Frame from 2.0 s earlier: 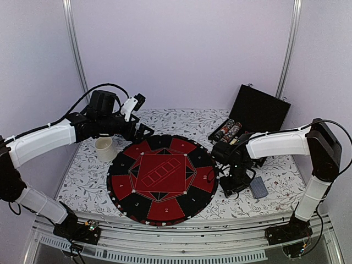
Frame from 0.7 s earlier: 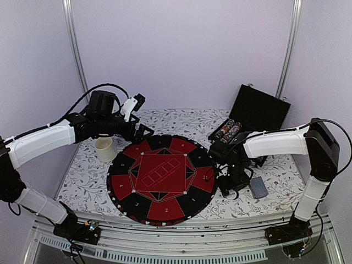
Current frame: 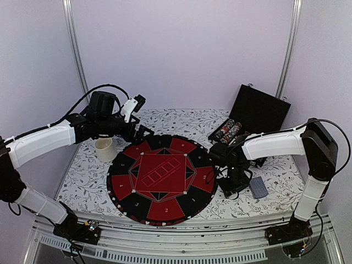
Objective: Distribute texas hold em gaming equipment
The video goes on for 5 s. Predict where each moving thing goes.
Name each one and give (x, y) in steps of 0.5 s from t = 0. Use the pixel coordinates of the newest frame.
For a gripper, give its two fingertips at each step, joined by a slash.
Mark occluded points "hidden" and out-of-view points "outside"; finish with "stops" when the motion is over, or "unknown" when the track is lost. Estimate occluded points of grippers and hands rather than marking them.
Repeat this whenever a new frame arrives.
white dealer button: (232, 194) (228, 181) (207, 168) (206, 175) stops
right gripper: (226, 198)/(237, 190) (222, 185)/(234, 177) (200, 170)/(211, 164) (201, 178)/(211, 172) (201, 179)/(210, 172) (213, 189)/(224, 179) (224, 198)/(235, 187) (228, 201)/(239, 191) (230, 200)/(240, 191) (226, 196)/(236, 187) (186, 204)/(197, 199)

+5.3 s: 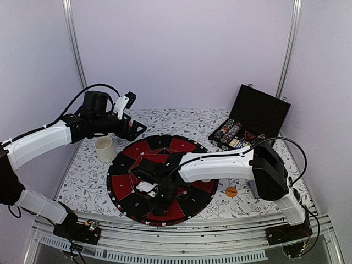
orange big blind button: (232, 192) (232, 192) (232, 192) (232, 192) (231, 193) (231, 192) (219, 184) (168, 161) (121, 153) stops
left gripper: (147, 128)/(134, 120) (147, 128)/(134, 120) (147, 128)/(134, 120) (147, 128)/(134, 120) (147, 128)/(134, 120) (147, 128)/(134, 120) (150, 128)/(137, 121) (158, 133)/(150, 126) (156, 146)/(154, 140) (126, 154)/(131, 149) (121, 155)/(128, 152)
right gripper: (153, 214)/(164, 213) (150, 218)/(164, 219) (186, 210)/(201, 204) (224, 200)/(237, 188) (224, 198)/(236, 189) (226, 196)/(237, 188) (216, 187)/(224, 179) (183, 166)/(187, 156) (178, 157)/(183, 150) (186, 159)/(190, 153) (188, 160)/(192, 153)

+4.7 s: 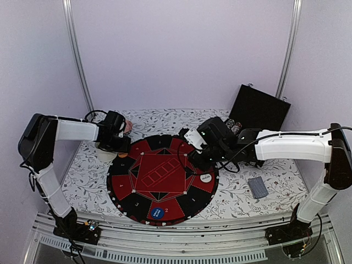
orange big blind button: (123, 153) (122, 154) (123, 154) (122, 160) stops
blue-backed card deck: (257, 188) (257, 188) (257, 188) (257, 188) (257, 188) (257, 188) (257, 188) (257, 188) (240, 194) (234, 200) (233, 201)
left gripper: (123, 155)/(129, 151) (120, 156)/(128, 152) (119, 157)/(127, 153) (118, 163)/(125, 158) (116, 162)/(123, 157) (127, 143)/(131, 137) (129, 137)/(133, 132) (129, 133)/(133, 127) (129, 133)/(133, 128) (130, 133)/(134, 128) (135, 133)/(138, 128)
right gripper: (188, 159)/(192, 153) (188, 160)/(193, 153) (188, 159)/(192, 153) (188, 159)/(192, 153) (202, 159)/(206, 150) (246, 178)/(267, 174) (248, 189)/(270, 187) (250, 196)/(267, 191) (235, 202)/(251, 193) (227, 208)/(242, 199) (223, 197)/(232, 193)

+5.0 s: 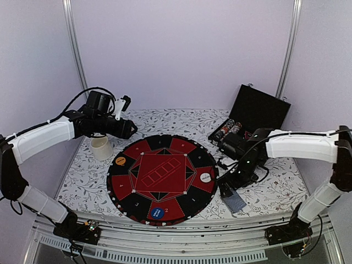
left gripper: (135, 133)/(137, 128) (143, 137)/(146, 132) (152, 142)/(155, 136) (151, 145)/(155, 139) (149, 147)/(153, 142) (144, 148)/(149, 142) stops
right gripper: (223, 197)/(232, 193) (229, 195)/(238, 189) (235, 192)/(244, 184) (232, 165)/(242, 160) (227, 131)/(236, 131) (221, 134)/(230, 137) (219, 134)/(228, 138) (216, 138)/(224, 141) stops

